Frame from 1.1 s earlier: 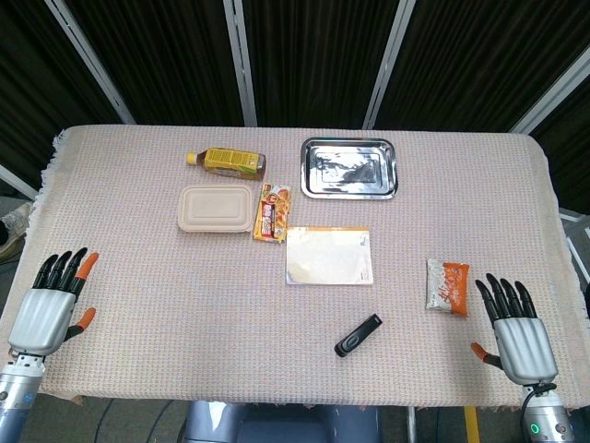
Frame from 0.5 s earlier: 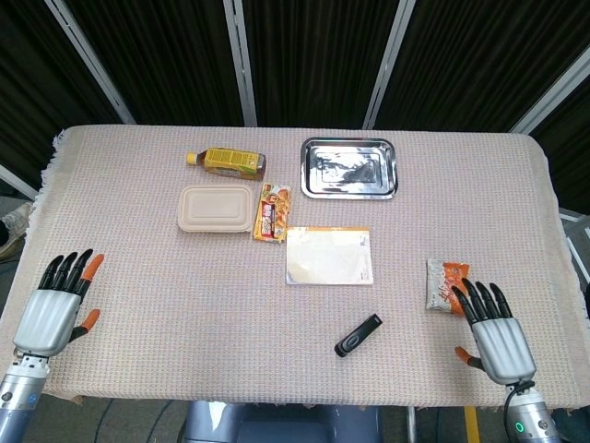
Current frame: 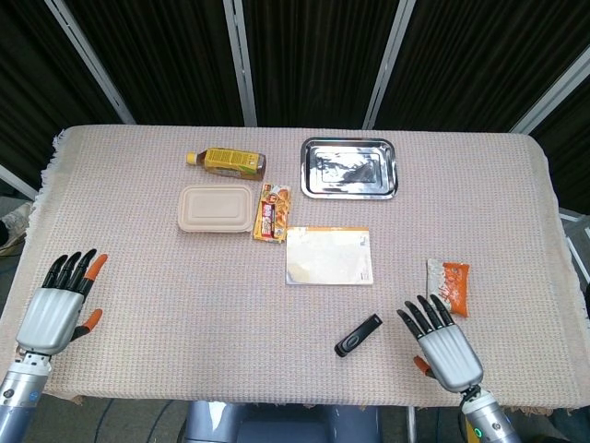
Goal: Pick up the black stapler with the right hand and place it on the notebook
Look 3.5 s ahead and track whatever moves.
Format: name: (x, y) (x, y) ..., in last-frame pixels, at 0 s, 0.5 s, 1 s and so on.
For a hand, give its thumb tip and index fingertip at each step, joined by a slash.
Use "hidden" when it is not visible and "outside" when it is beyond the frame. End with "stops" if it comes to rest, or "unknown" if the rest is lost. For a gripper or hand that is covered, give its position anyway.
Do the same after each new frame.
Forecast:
black stapler: (359, 335) (359, 335) (359, 335) (359, 335) (356, 328) (346, 310) (330, 280) (321, 260)
left robot hand: (100, 310)/(105, 255) (99, 310)/(103, 255) (98, 309)/(102, 254) (98, 308)/(102, 254) (97, 308)/(102, 253) (96, 306)/(100, 252) (93, 303)/(96, 249) (90, 301)/(91, 246)
right robot hand: (416, 358)/(398, 311) (382, 361)/(357, 321) (364, 355)/(341, 325) (357, 349)/(343, 330) (352, 340)/(339, 324) (342, 323)/(328, 307) (327, 292)/(312, 275) (319, 272)/(304, 253)

